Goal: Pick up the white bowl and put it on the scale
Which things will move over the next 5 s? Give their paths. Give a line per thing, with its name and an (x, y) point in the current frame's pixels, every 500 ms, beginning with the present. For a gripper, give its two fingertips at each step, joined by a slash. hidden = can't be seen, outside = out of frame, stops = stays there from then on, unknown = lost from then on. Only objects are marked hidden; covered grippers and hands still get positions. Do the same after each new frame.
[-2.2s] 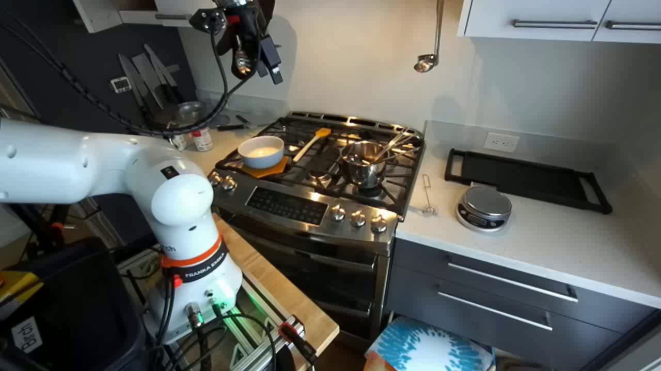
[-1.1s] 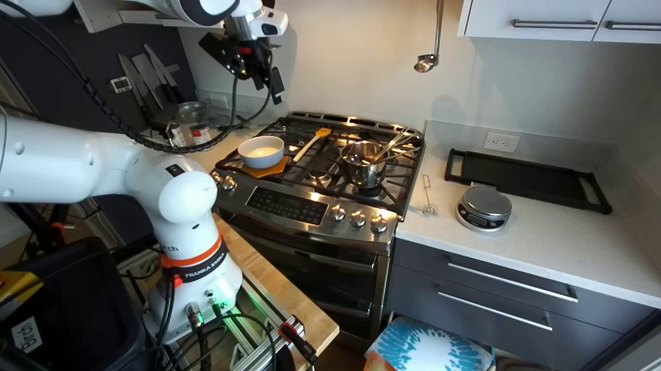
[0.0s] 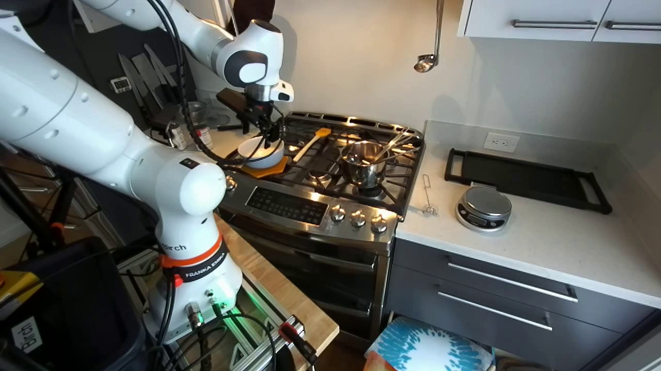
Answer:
white bowl: (261, 151) (261, 151) (261, 151) (261, 152) (260, 153) (259, 153) (256, 154) (261, 150) (267, 147) (273, 143) (296, 129)
gripper: (268, 147)/(248, 134) (269, 162)/(249, 151) (273, 162)/(254, 152) (277, 159)/(258, 149) (277, 161)/(259, 152) (275, 164)/(264, 160) (273, 162)/(269, 161) (273, 162)/(272, 161) (284, 154)/(283, 153) (291, 153)/(290, 152) (315, 139)/(314, 138)

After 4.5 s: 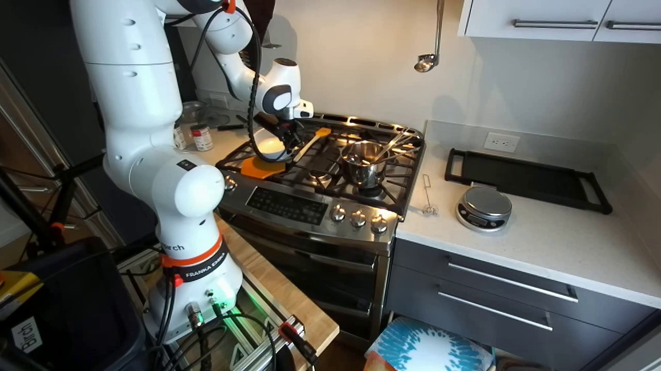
white bowl: (272, 144) (295, 130) (322, 123) (351, 119) (373, 111) (391, 98) (401, 103) (432, 104) (449, 115) (477, 147) (499, 171)
gripper: (290, 153)/(289, 152) (315, 140)/(314, 139) (328, 144)/(327, 143) (356, 137)/(355, 136) (377, 129)/(377, 128) (393, 118)/(393, 116) (399, 124)/(399, 123) (427, 128)/(427, 126) (441, 141)/(441, 139) (466, 173)/(466, 171) (473, 205)/(474, 204)

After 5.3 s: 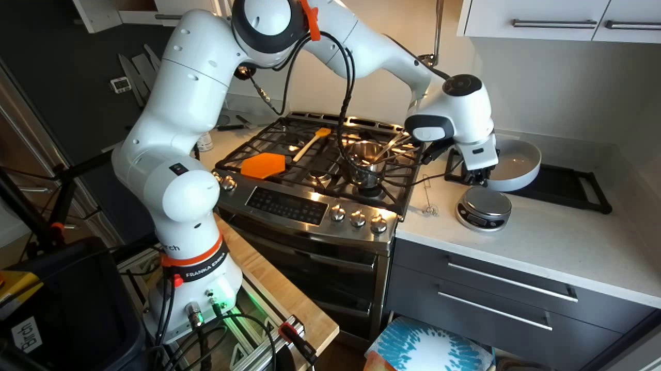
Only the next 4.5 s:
white bowl: (510, 165) (508, 154) (506, 174) (505, 177) (500, 185) (497, 190) stops
gripper: (484, 185)/(485, 184) (486, 171)/(488, 169) (483, 191)/(485, 190) (485, 193)/(486, 192) (481, 200)/(482, 199) (478, 202)/(479, 200) (480, 195)/(491, 184) (462, 163)/(472, 144) (432, 137)/(432, 117) (403, 117)/(393, 103)

